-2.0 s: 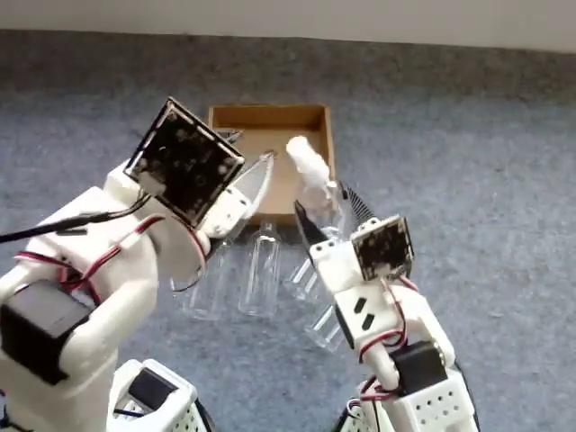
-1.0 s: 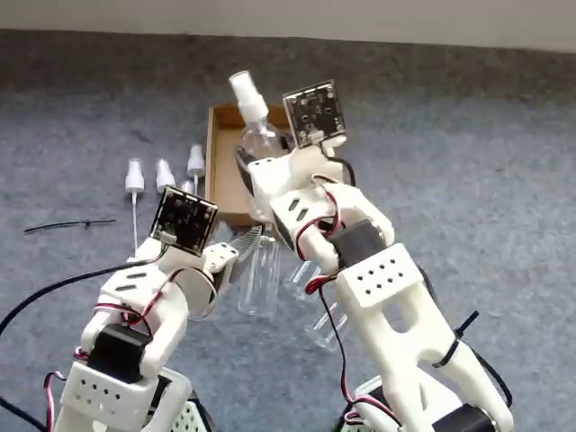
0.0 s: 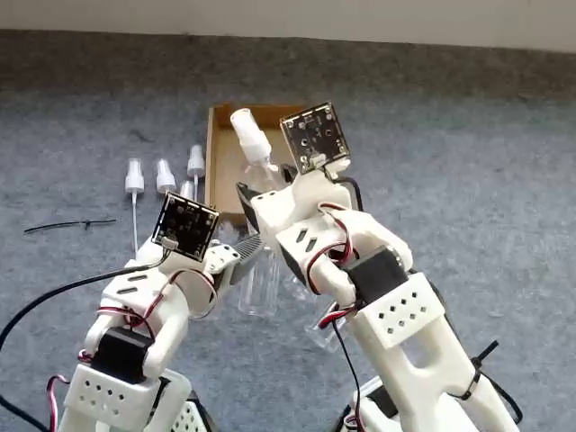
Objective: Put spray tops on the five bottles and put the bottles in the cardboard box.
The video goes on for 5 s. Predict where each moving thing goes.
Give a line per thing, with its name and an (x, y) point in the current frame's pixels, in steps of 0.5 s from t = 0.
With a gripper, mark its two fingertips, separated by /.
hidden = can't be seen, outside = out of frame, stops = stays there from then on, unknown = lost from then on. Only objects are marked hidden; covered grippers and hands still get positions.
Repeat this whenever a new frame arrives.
clear bottle with white spray top: (264, 176) (264, 176) (248, 90) (236, 94) (230, 90) (231, 100) (229, 102) (229, 102) stops
left gripper: (222, 221)/(265, 234) (218, 218)/(259, 228) (135, 187)/(196, 187) (121, 187)/(183, 185) stops
right gripper: (237, 184)/(284, 165) (237, 179)/(283, 160) (226, 95)/(261, 85) (216, 96)/(250, 87) (210, 91)/(244, 82) (211, 100)/(245, 91) (209, 102)/(243, 93) (208, 104)/(246, 94) (210, 104)/(256, 93) (203, 73)/(253, 64) (213, 39)/(267, 31)

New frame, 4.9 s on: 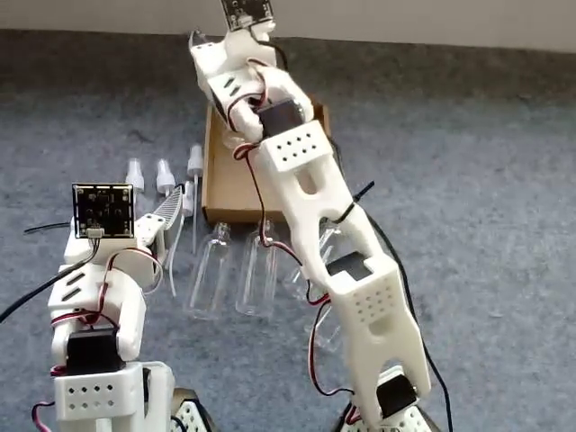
clear plastic bottle: (341, 312) (341, 312) (341, 312) (341, 312) (345, 314) (365, 316) (403, 296) (435, 275) (459, 263) (476, 251) (472, 245)
left gripper: (121, 187)/(183, 185) (123, 187)/(184, 185) (124, 187)/(185, 185) (125, 187)/(186, 185) (124, 187)/(185, 185) (124, 187)/(185, 185) (124, 187)/(185, 185) (127, 187)/(188, 186) (132, 188)/(193, 187) stops
right gripper: (193, 32)/(248, 23) (290, 67)/(345, 63) (368, 122)/(423, 122) (359, 246)/(408, 240) (343, 296)/(381, 289) (356, 298)/(390, 298) (385, 273)/(420, 273) (410, 255)/(446, 251) (431, 253)/(468, 243) (448, 249)/(487, 236) (443, 246)/(481, 228)

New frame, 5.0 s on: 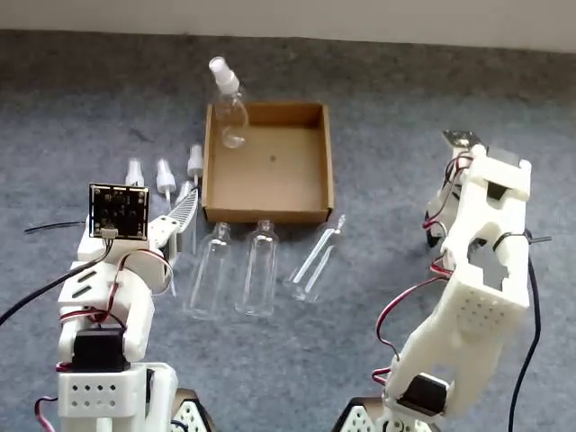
clear plastic bottle: (472, 245) (482, 227) hidden hidden hidden hidden hidden (314, 234) (298, 244) (300, 250) (301, 251)
white spray top with tube: (135, 193) (135, 193) (135, 193) (135, 193) (135, 193) (135, 193) hidden hidden (185, 155) (274, 135) (304, 146)
left gripper: (136, 188)/(197, 188) (133, 187)/(194, 187) (113, 190)/(168, 187) (100, 179)/(142, 172) (110, 174)/(142, 167) (117, 176)/(143, 171) (79, 155)/(101, 151) (40, 135)/(59, 131) (192, 102)/(217, 107) (293, 75)/(312, 85) (325, 91)/(344, 100)
right gripper: (443, 246)/(481, 228) (451, 224)/(493, 213) (453, 201)/(498, 198) (420, 232)/(466, 225) (392, 262)/(440, 249) (376, 263)/(424, 248) (329, 241)/(376, 225) (283, 219)/(328, 203) (266, 224)/(305, 204) (268, 233)/(302, 212) (268, 234)/(301, 212)

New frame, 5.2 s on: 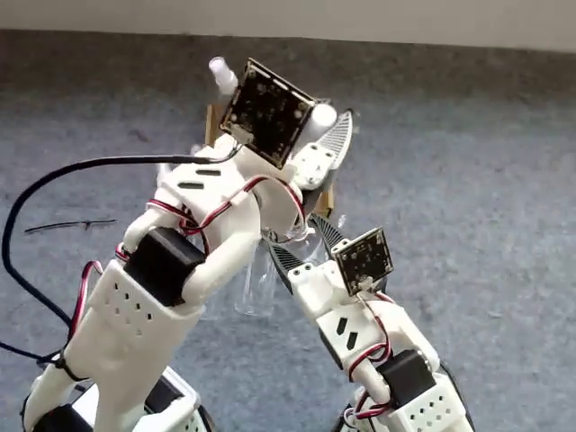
clear plastic bottle: (301, 251) (301, 251) (301, 251) (301, 251) (301, 251) (301, 251) (301, 252) (301, 253) (301, 253) (291, 237) (266, 199)
white spray top with tube: (311, 153) (307, 142) (301, 141) (309, 159) (306, 187) (298, 208) (295, 219) (295, 229) (295, 229) (284, 210) (260, 169)
left gripper: (331, 101)/(351, 111) (329, 86)/(349, 97) (325, 85)/(345, 96) (331, 110)/(349, 120) (320, 147)/(340, 156) (305, 165)/(333, 176) (269, 137)/(295, 148) (292, 171)/(307, 177) (258, 167)/(272, 171) (190, 165)/(205, 166) (158, 175)/(172, 175)
right gripper: (268, 234)/(301, 212) (268, 234)/(301, 212) (268, 234)/(301, 212) (268, 234)/(301, 212) (268, 234)/(301, 212) (268, 234)/(301, 212) (268, 235)/(301, 213) (269, 236)/(301, 213) (269, 235)/(302, 213) (259, 217)/(293, 197) (235, 177)/(269, 158)

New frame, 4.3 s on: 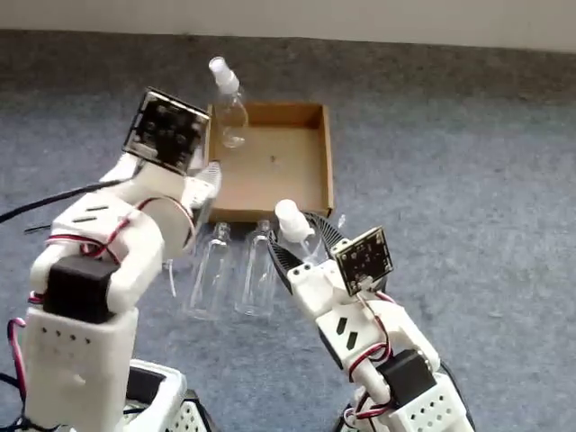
clear plastic bottle: (301, 252) (276, 214) (251, 176) (232, 146) (235, 147) (234, 146) (232, 147) (234, 146) (236, 145) stops
white spray top with tube: (294, 226) (270, 185) (245, 144) (226, 112) (231, 114) (229, 113) (227, 113) (229, 112) (232, 111) (237, 113) (237, 113)
left gripper: (203, 160)/(218, 162) (171, 171)/(185, 171) (139, 182)/(152, 181) (114, 191)/(126, 188) stops
right gripper: (269, 233)/(302, 212) (245, 193)/(279, 174) (221, 153)/(255, 135) (203, 121)/(237, 105) (210, 121)/(241, 110) (209, 120)/(240, 109) (208, 120)/(240, 108) (210, 118)/(245, 108) (212, 116)/(250, 109) (212, 118)/(259, 110) (212, 110)/(263, 99)

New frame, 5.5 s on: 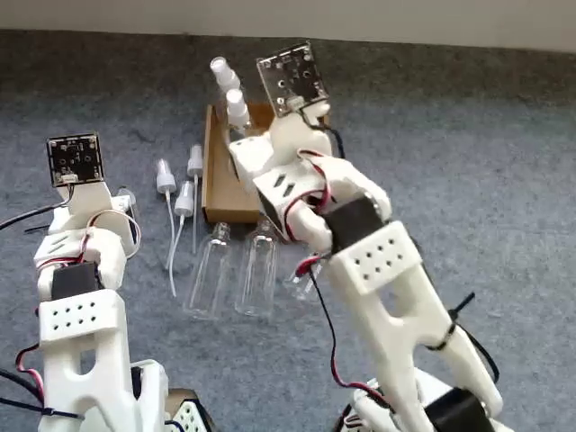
clear plastic bottle: (316, 261) (316, 261) (322, 262) (369, 261) (447, 279) (479, 275) (480, 261) stops
left gripper: (114, 191)/(126, 188) (120, 193)/(131, 191) (123, 195)/(135, 193) (123, 195)/(135, 193) (123, 195)/(135, 193) (128, 195)/(140, 192) stops
right gripper: (226, 135)/(281, 121) (317, 229)/(367, 220) (303, 252)/(346, 245) (347, 249)/(382, 245) (422, 264)/(459, 260) (453, 259)/(491, 253) (452, 248)/(490, 239) (450, 248)/(488, 234) (449, 253)/(486, 234) (447, 257)/(483, 233) (449, 261)/(484, 235)

